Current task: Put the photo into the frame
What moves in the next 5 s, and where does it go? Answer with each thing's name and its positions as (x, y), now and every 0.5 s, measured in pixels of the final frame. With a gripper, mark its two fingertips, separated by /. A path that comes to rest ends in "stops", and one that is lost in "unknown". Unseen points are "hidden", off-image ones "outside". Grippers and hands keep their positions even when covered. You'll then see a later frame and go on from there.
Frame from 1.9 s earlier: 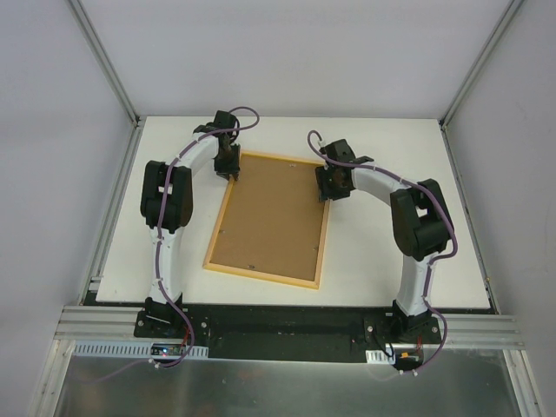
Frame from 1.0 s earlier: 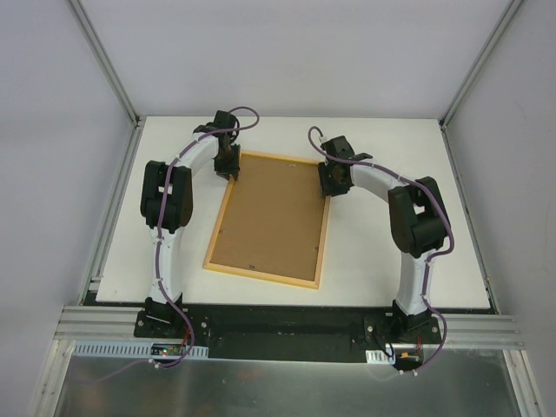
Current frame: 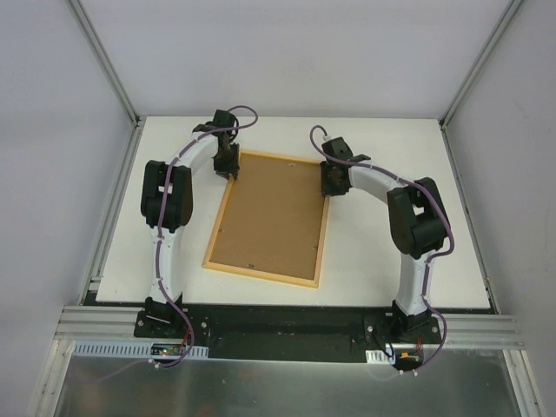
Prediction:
wooden picture frame: (273, 209) (273, 209) (273, 209) (273, 209) (273, 209) (289, 214) (290, 204) (283, 212) (280, 220) stops
robot's left gripper: (231, 178)/(236, 178) (214, 186)/(230, 181) (201, 240)/(213, 227) (213, 266)/(222, 252) (222, 272)/(228, 263) (226, 254)/(227, 252) (217, 208)/(219, 207) (214, 199)/(215, 198) stops
robot's right gripper: (324, 194)/(331, 194) (322, 197)/(331, 197) (322, 198)/(332, 198) (322, 193)/(333, 194) (324, 195)/(335, 196) (327, 195)/(338, 195) (338, 194)/(351, 195) (351, 193)/(369, 195) (335, 214)/(355, 214) (338, 221)/(352, 221) (345, 220)/(348, 220)

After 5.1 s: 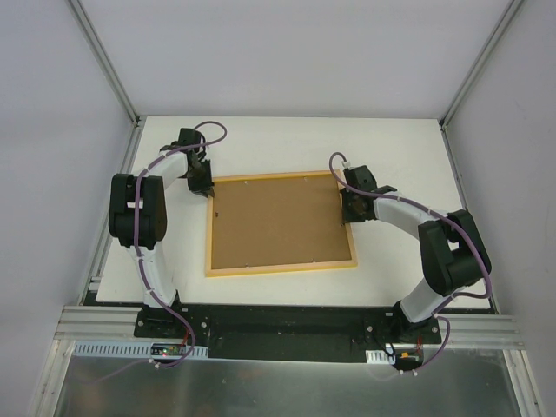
robot's left gripper: (212, 195)/(214, 194) (212, 194)/(214, 194) (212, 195)/(213, 195) (211, 194)/(214, 193) (209, 197)/(223, 194) (205, 215)/(217, 213) (206, 215)/(218, 213) (209, 214)/(213, 213) (211, 212)/(214, 211) (211, 210)/(214, 209) (213, 204)/(217, 203)

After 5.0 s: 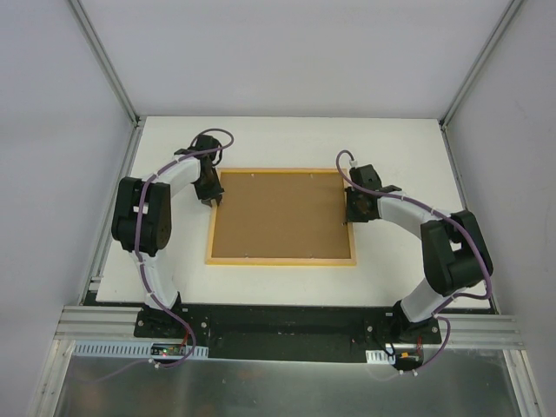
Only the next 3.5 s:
wooden picture frame: (281, 213) (283, 211) (286, 209) (287, 209) (288, 208) (288, 201) (305, 180) (322, 159)
robot's left gripper: (213, 204)/(217, 203) (215, 203)/(218, 202) (218, 203)/(221, 202) (218, 201)/(222, 200) (219, 200)/(222, 199) (219, 191)/(222, 190) (205, 143)/(223, 136) (183, 117)/(202, 111)
robot's right gripper: (347, 219)/(352, 220) (325, 223)/(348, 218) (263, 265)/(276, 239) (243, 274)/(247, 248) (242, 250)/(247, 229) (242, 235)/(243, 231) (242, 222)/(243, 219) (271, 172)/(276, 167)

